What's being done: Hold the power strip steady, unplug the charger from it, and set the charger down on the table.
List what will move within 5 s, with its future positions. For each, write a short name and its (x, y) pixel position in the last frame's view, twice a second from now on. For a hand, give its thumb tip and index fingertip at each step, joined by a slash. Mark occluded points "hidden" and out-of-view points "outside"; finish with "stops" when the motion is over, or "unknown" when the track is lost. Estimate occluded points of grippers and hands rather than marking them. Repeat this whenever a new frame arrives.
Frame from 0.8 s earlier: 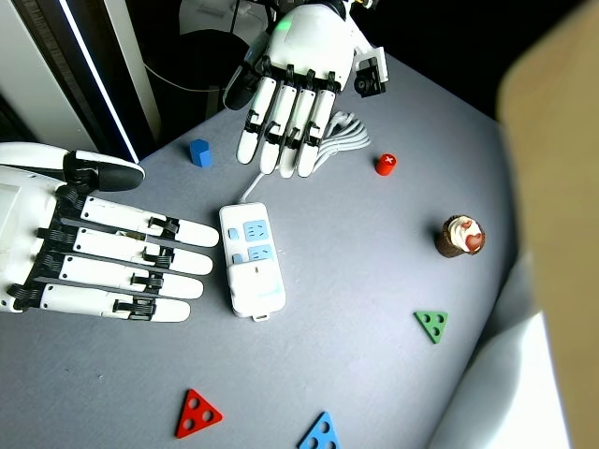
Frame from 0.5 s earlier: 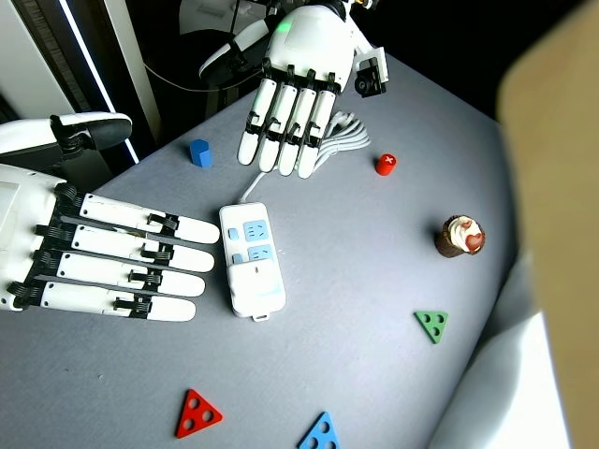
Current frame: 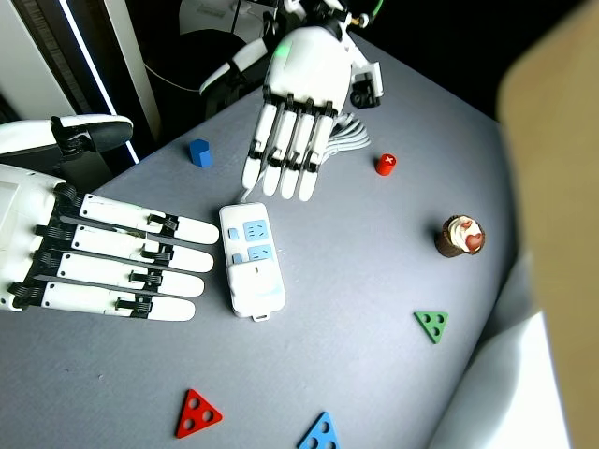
left robot hand: (131, 128)/(218, 234) (149, 161)/(224, 245) (169, 213)/(234, 283) (190, 255)/(246, 314) (215, 259)/(266, 316) (226, 266)/(270, 334) (234, 250)/(279, 311) (244, 249)/(286, 307) (247, 252)/(286, 305) (248, 255)/(284, 303) (245, 258)/(277, 300)
right robot hand: (202, 94)/(248, 187) (190, 120)/(229, 211) (191, 132)/(229, 222) (192, 142)/(228, 230) (190, 144)/(226, 232) stops

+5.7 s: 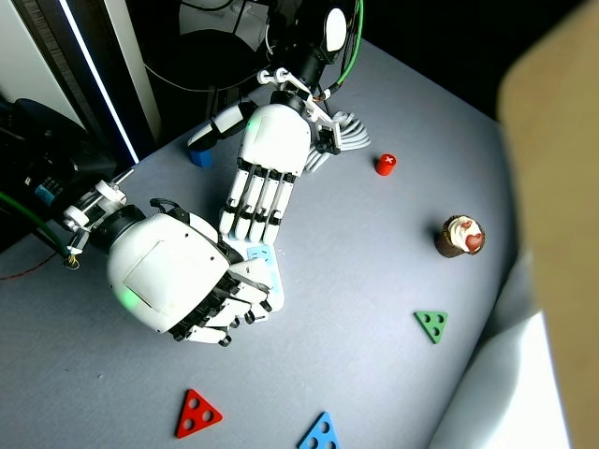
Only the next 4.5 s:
white charger: (249, 278) (240, 297) (188, 322) hidden (148, 317) (153, 311) stops
left robot hand: (241, 262)/(268, 297) (228, 281)/(263, 315) (174, 306)/(209, 339) (157, 300)/(194, 318) (145, 297)/(175, 313) (148, 289)/(180, 305) (179, 265)/(245, 295) (139, 154)/(231, 192) (110, 140)/(203, 201) (106, 143)/(197, 210)
right robot hand: (190, 146)/(225, 233) (190, 147)/(225, 233) (190, 146)/(225, 233) (190, 146)/(225, 233) (190, 146)/(225, 233) (190, 146)/(225, 233) (190, 146)/(225, 233) (191, 145)/(228, 233) (197, 140)/(240, 229) (201, 134)/(250, 225)

